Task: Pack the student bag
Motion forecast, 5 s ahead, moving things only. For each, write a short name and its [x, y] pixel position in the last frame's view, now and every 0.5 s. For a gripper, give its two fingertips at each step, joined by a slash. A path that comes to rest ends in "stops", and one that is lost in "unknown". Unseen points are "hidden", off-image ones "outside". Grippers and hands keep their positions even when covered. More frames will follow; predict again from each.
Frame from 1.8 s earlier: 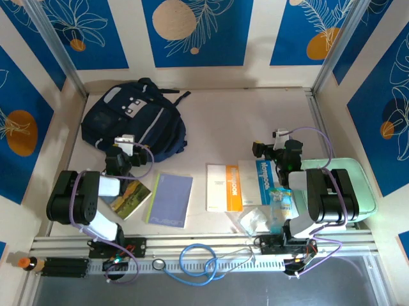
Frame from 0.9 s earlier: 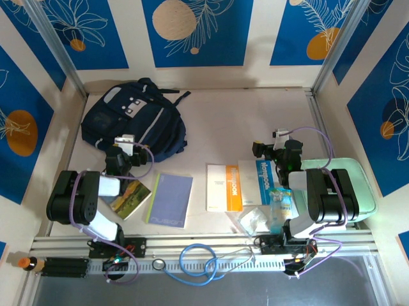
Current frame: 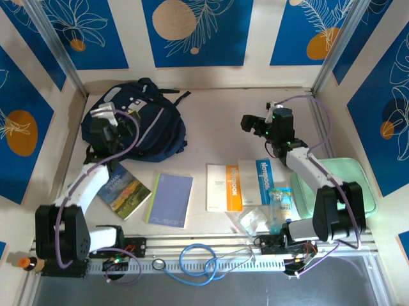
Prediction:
navy blue backpack: [135, 120] [135, 120] [146, 124] [171, 133] [171, 133] [173, 132] [191, 127] [197, 128] stops
robot's left gripper: [110, 119]/[132, 113] [141, 122]/[157, 114] [169, 128]/[185, 123] [191, 135]/[208, 136] [170, 147]/[187, 142] [167, 161]/[183, 155] [172, 142]/[188, 137] [166, 133]/[184, 133] [195, 136]/[208, 151] [206, 139]/[214, 152] [208, 143]/[214, 155]
robot's right gripper: [247, 119]/[267, 122] [228, 130]/[246, 135] [226, 132]/[244, 138] [226, 131]/[240, 138] [212, 124]/[219, 128] [214, 128]/[214, 128] [224, 134]/[224, 134] [215, 145]/[224, 151] [235, 133]/[253, 139] [247, 142]/[263, 152] [250, 141]/[265, 152]

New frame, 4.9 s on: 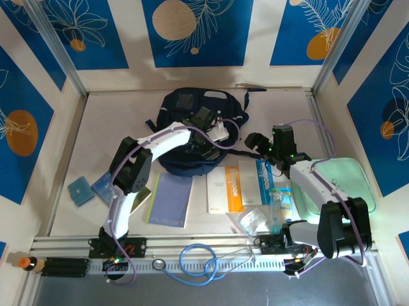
navy blue backpack: [198, 129] [198, 128] [198, 128] [198, 127] [197, 127] [197, 127] [196, 127] [195, 127] [190, 127] [185, 127] [177, 128]
robot's left gripper: [208, 142]/[214, 155] [208, 142]/[214, 156] [210, 147]/[212, 151] [205, 136]/[205, 137] [202, 127]/[206, 132] [210, 146]/[213, 152] [208, 145]/[210, 151] [207, 147]/[207, 148] [197, 138]/[197, 138] [186, 132]/[186, 132] [177, 128]/[177, 128]
robot's right gripper: [250, 141]/[265, 151] [251, 143]/[266, 154] [252, 141]/[266, 152] [239, 126]/[247, 133] [240, 128]/[248, 134] [243, 135]/[250, 141] [244, 135]/[251, 141] [244, 134]/[252, 141] [235, 135]/[243, 138] [221, 139]/[228, 138] [211, 136]/[217, 133]

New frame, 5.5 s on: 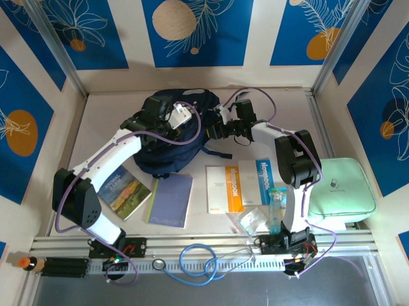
navy blue backpack: [176, 129] [175, 130] [177, 130] [180, 129] [182, 127] [183, 125] [187, 123] [186, 124] [185, 124] [183, 125] [181, 125]
robot's left gripper: [176, 128]/[177, 128] [177, 129]/[178, 129] [177, 129]/[178, 129] [179, 130]/[180, 130] [183, 127]/[183, 127] [184, 126]/[184, 126] [190, 122]/[191, 123] [192, 125]/[193, 125] [190, 126]/[192, 127] [175, 144]/[189, 145] [182, 159]/[193, 158]
robot's right gripper: [207, 132]/[211, 129] [207, 134]/[212, 130] [207, 132]/[207, 132] [211, 141]/[211, 141] [207, 149]/[208, 148] [202, 154]/[202, 154] [204, 156]/[209, 154] [210, 131]/[217, 138] [202, 134]/[203, 136] [198, 135]/[198, 135] [196, 134]/[196, 134]

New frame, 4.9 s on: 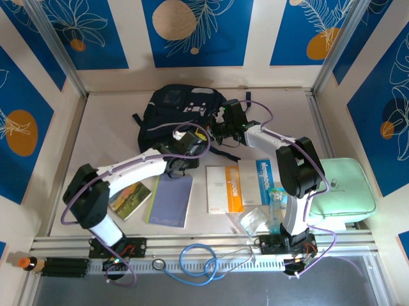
navy blue backpack: [181, 125] [181, 125] [181, 125] [181, 125] [181, 125] [184, 124] [191, 122] [198, 120] stops
robot's left gripper: [182, 160]/[193, 159] [180, 153]/[192, 152] [183, 151]/[186, 151] [184, 153]/[186, 153] [183, 152]/[184, 152] [172, 156]/[173, 156] [176, 155]/[176, 155] [204, 149]/[205, 149] [215, 153]/[215, 153] [215, 154]/[215, 154] [204, 157]/[205, 157]
robot's right gripper: [196, 134]/[196, 134] [194, 132]/[194, 132] [195, 132]/[195, 132] [195, 132]/[195, 132] [197, 131]/[197, 131] [207, 132]/[207, 132] [217, 132]/[218, 133] [232, 126]/[245, 138] [224, 142]/[234, 158] [221, 146]/[226, 156] [223, 150]/[225, 153]

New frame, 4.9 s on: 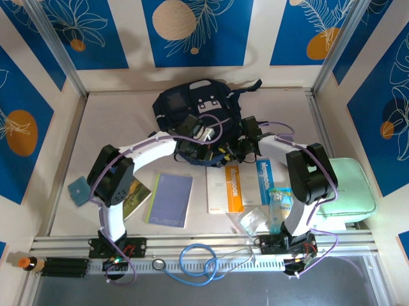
navy blue backpack: [199, 120] [199, 120] [200, 119] [196, 118] [189, 117] stops
purple notebook with green spine: [170, 200] [170, 200] [170, 200] [170, 200] [170, 200] [170, 200] [171, 200] [175, 196] [180, 193] [182, 191] [183, 191]
robot's left gripper: [208, 157]/[209, 157] [187, 155]/[187, 155] [166, 144]/[166, 144] [154, 136]/[159, 136] [135, 136]/[150, 134] [131, 144]/[150, 139] [119, 145]/[140, 136] [127, 146]/[147, 138] [145, 170]/[162, 164] [162, 186]/[172, 184] [162, 189]/[171, 187]
robot's right gripper: [222, 150]/[225, 154] [225, 149]/[227, 151] [224, 146]/[227, 148] [215, 145]/[217, 148] [189, 145]/[199, 152] [186, 169]/[200, 166] [181, 190]/[194, 180] [194, 183]/[205, 172] [198, 176]/[208, 173] [200, 185]/[208, 183] [202, 185]/[207, 184]

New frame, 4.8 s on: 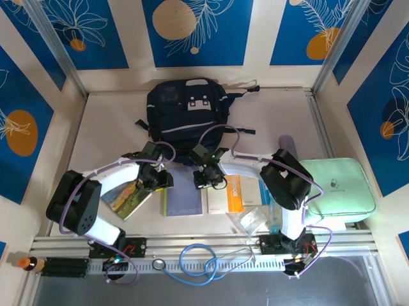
purple notebook with green spine: [182, 191] [184, 191] [186, 191] [187, 191] [189, 192] [191, 193] [190, 192] [190, 190] [191, 188] [177, 176] [172, 142]
robot's left gripper: [162, 189]/[171, 186] [163, 189]/[172, 187] [167, 189]/[172, 187] [168, 190]/[175, 188] [173, 185]/[179, 183] [171, 192]/[176, 190] [167, 191]/[172, 188] [171, 190]/[174, 188] [179, 180]/[182, 178] [169, 170]/[170, 170] [155, 131]/[156, 131]
robot's right gripper: [201, 185]/[207, 184] [202, 185]/[207, 184] [203, 185]/[206, 184] [203, 185]/[206, 184] [204, 184]/[207, 184] [205, 183]/[207, 183] [205, 183]/[207, 182] [205, 183]/[207, 182] [206, 182]/[208, 182] [203, 167]/[216, 167] [210, 139]/[221, 144]

